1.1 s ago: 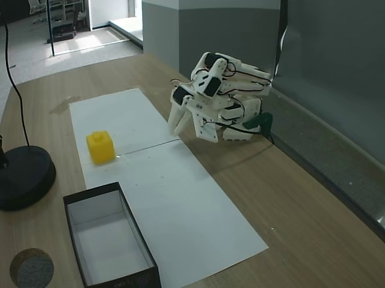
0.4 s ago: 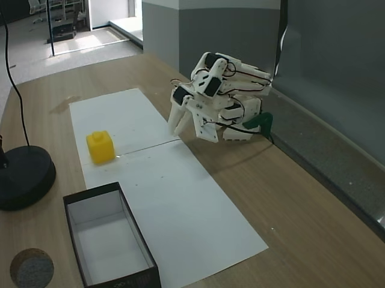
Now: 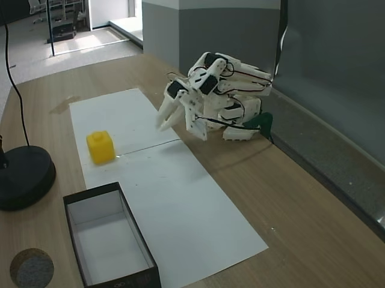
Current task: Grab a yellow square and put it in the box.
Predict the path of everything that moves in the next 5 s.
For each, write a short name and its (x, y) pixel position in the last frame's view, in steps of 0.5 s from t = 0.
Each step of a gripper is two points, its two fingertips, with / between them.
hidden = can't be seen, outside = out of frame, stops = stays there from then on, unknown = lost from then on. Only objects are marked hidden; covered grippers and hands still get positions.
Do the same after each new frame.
yellow block: (100, 147) (100, 147) (101, 147) (101, 147) (101, 147) (121, 121) (150, 126) (126, 201) (116, 241) (121, 262) (123, 261)
gripper: (161, 129)/(160, 128) (141, 56)/(135, 36) (118, 109)/(96, 105) (117, 140)/(95, 144) (110, 147)/(98, 149) (109, 108)/(94, 104) (158, 142)/(149, 137) (138, 188)/(127, 188) (126, 184)/(108, 182) (145, 90)/(145, 90) (181, 20)/(181, 20)

